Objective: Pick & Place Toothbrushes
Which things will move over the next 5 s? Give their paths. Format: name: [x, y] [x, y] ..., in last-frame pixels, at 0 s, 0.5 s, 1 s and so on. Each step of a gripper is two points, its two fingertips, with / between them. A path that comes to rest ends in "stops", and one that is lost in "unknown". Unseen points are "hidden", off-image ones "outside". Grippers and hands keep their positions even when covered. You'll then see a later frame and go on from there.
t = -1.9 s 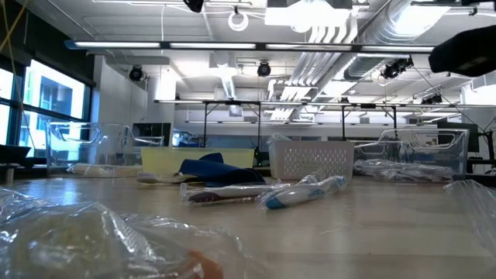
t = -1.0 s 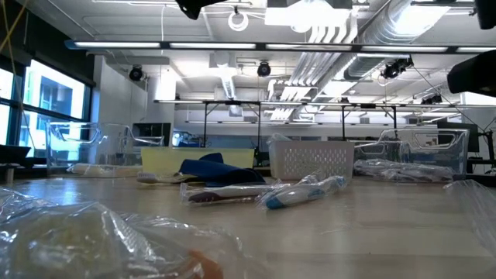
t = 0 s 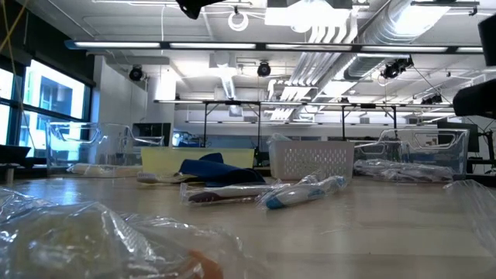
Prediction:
green toothbrush in plastic wrapper: [481, 209] [481, 209] [450, 205] [442, 138] [411, 64] [366, 50] [337, 63] [331, 92] [323, 113] hidden hidden
robot's right gripper: outside outside outside outside outside [386, 55]/[386, 55] [359, 74]/[359, 74] [357, 99]/[357, 99] [353, 110]/[353, 110] [347, 124]/[346, 124] [341, 129]/[337, 126]

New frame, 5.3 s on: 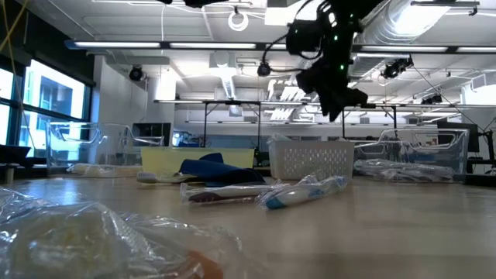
robot's right gripper: [336, 119]/[330, 114] [323, 76]/[319, 78] [329, 60]/[324, 64] [337, 49]/[332, 54] [338, 49]/[332, 54] [346, 69]/[338, 73] [345, 76]/[337, 80] [351, 85]/[333, 94] [353, 126]/[337, 129] [356, 163]/[337, 162] [350, 177]/[331, 173]

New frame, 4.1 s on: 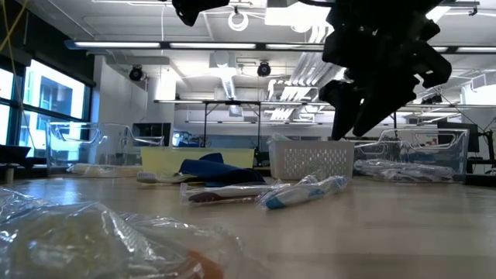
blue toothbrush in plastic wrapper: [303, 193] [301, 193] [298, 192] [296, 192] [308, 182] [334, 126] [325, 59] hidden hidden hidden hidden
robot's left gripper: outside [228, 1]/outside [228, 2]/outside [227, 2]/outside [228, 1]/outside outside outside outside outside outside outside
robot's right gripper: [355, 131]/[338, 134] [351, 172]/[334, 169] [352, 181]/[332, 177] [349, 191]/[336, 187] [365, 193]/[363, 192] [380, 140]/[379, 140] [363, 60]/[362, 60] outside outside stops

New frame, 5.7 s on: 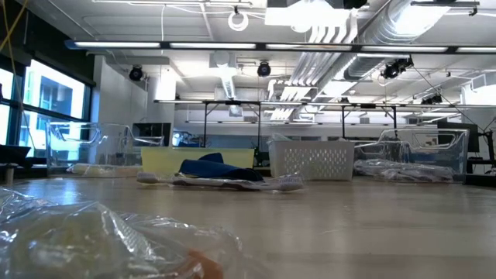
robot's left gripper: outside outside outside [236, 63]/[236, 63] [218, 113]/[218, 113] [214, 139]/[214, 140] [214, 138]/[217, 140] [220, 134]/[224, 136] [229, 130]/[232, 131] [229, 130]/[234, 130] [253, 95]/[255, 95]

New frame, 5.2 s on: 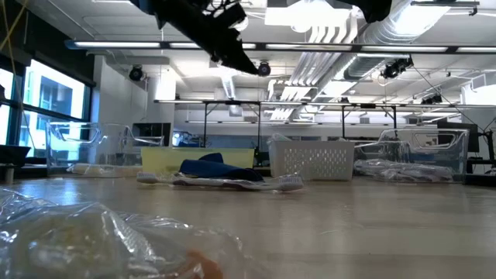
robot's left gripper: [255, 74]/[257, 74] [262, 40]/[264, 41] [266, 13]/[266, 14] outside outside outside outside outside outside outside outside

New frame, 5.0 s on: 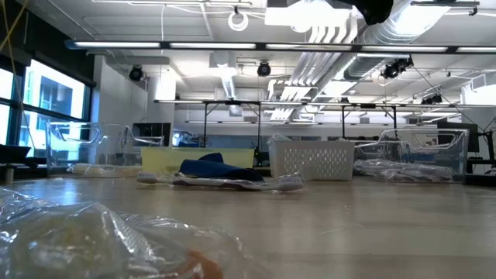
robot's left gripper: outside outside outside outside outside outside outside outside [150, 13]/outside [145, 57]/[72, 29] [152, 41]/[75, 5]
robot's right gripper: outside outside outside/[334, 1] outside/[336, 6] [330, 5]/[328, 29] [329, 8]/[326, 32] [331, 4]/[327, 31] [336, 0]/[329, 27] [336, 1]/[329, 28] [338, 7]/[332, 33] [340, 11]/[334, 37]

